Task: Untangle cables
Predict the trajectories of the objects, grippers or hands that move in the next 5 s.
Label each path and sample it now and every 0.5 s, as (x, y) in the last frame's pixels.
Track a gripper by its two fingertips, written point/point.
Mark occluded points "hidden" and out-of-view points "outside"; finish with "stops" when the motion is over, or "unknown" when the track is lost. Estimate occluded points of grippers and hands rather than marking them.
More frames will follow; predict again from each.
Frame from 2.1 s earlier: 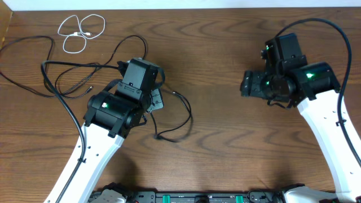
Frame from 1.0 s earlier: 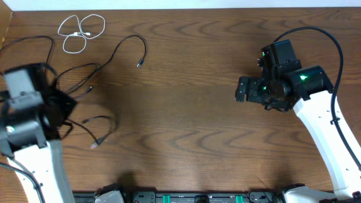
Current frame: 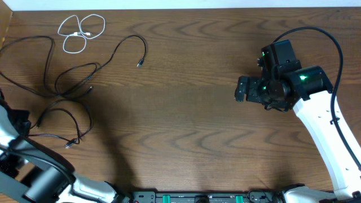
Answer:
shorter black USB cable: (60, 123) (54, 122) (52, 123) (51, 123) (51, 123) (52, 125) (51, 130) (51, 133) stops
robot's left gripper: (25, 138)/(25, 137) (11, 142)/(12, 136) (5, 155)/(15, 129) outside (30, 123)/(31, 122) (40, 147)/(40, 146) (30, 166)/(30, 165) (31, 149)/(31, 148) (58, 87)/(59, 86) (150, 89)/(151, 88) (137, 110)/(138, 110)
robot's right gripper: (236, 93)/(265, 98) (236, 92)/(265, 97) (233, 92)/(262, 97) (225, 95)/(254, 97) (225, 97)/(254, 99) (225, 96)/(253, 99) (224, 95)/(253, 98) (224, 95)/(253, 98) (223, 96)/(251, 98) (224, 99)/(253, 102) (230, 99)/(258, 102)

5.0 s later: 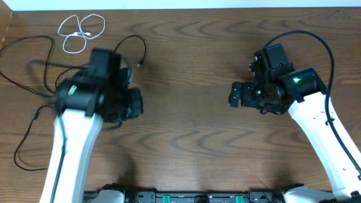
robot's left gripper: (137, 110)/(138, 110) (114, 144)/(128, 142) (103, 153)/(134, 149) stops
robot's right gripper: (230, 99)/(258, 102) (231, 105)/(260, 107) (245, 123)/(276, 120) (248, 124)/(281, 121) (251, 126)/(284, 123) (263, 124)/(296, 120) (262, 125)/(294, 119) (259, 120)/(290, 114) (262, 116)/(293, 111) (264, 115)/(296, 111) (266, 115)/(298, 111)

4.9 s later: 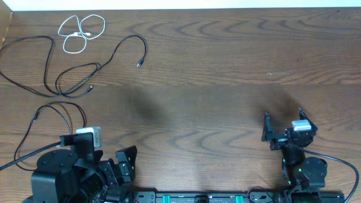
robot's left gripper: (104, 153)/(134, 149) (104, 153)/(134, 149) (104, 153)/(134, 149) (104, 153)/(134, 149) (104, 153)/(134, 149) (104, 153)/(134, 149) (104, 153)/(134, 149) (102, 155)/(133, 150) (105, 151)/(136, 149) (111, 135)/(141, 139) (112, 137)/(142, 141)

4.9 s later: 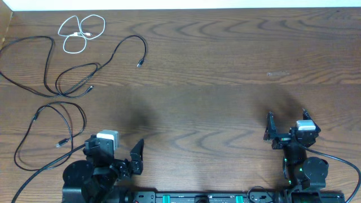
robot's left gripper: (112, 137)/(142, 141) (111, 130)/(141, 134) (111, 120)/(141, 126) (110, 113)/(141, 119) (108, 109)/(139, 113) (110, 108)/(139, 112) (112, 114)/(141, 116) stops

